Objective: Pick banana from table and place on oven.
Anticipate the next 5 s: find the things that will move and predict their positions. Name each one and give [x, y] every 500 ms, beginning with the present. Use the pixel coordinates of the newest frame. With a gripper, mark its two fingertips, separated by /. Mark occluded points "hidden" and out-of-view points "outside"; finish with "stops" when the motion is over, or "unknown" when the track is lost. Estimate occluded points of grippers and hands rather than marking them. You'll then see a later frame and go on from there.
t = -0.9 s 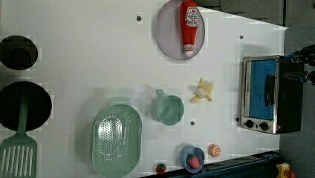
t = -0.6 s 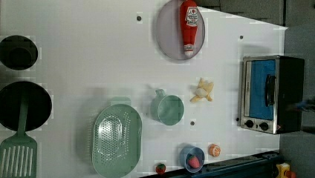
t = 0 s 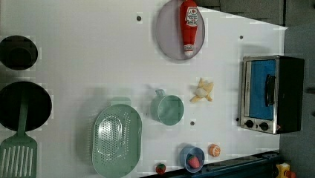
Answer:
plush peeled banana: [203, 91] [203, 91] [203, 92] [204, 91] [204, 89] [210, 87] [260, 84] [306, 87] [310, 95] [305, 103] [297, 100]
black robot gripper: [314, 66]/[306, 90] [241, 82]/[252, 101] [216, 87]/[228, 103] [198, 90]/[208, 104] [196, 90]/[204, 99] [202, 89]/[210, 96] [250, 87]/[262, 97] [301, 87]/[307, 98] [305, 95]/[312, 104] [296, 105]/[307, 110] [302, 94]/[311, 104]

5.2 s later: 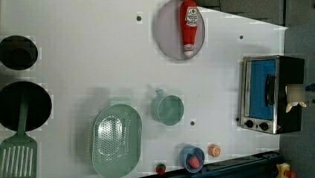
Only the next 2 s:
black robot gripper: [306, 89]/[313, 101] [297, 84]/[308, 101] [289, 80]/[304, 101] [288, 77]/[303, 100] [293, 77]/[305, 100]

